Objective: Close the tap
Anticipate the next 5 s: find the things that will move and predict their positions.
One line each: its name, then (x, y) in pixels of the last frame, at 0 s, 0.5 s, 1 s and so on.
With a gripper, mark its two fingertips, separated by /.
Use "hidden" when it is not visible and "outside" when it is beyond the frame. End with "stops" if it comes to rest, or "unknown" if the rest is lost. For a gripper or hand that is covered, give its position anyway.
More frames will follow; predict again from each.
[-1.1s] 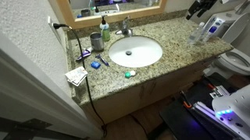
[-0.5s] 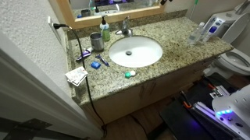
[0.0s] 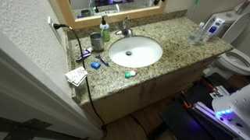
gripper: (162, 1)/(155, 4) (143, 12)/(136, 13) (141, 18)/(133, 18) (137, 18)/(128, 18) (137, 20)/(128, 20) (134, 17)/(125, 17) (133, 17)/(123, 17) (131, 20)/(124, 20) (129, 21)/(126, 21) (131, 25)/(128, 26) (131, 28)/(128, 28)

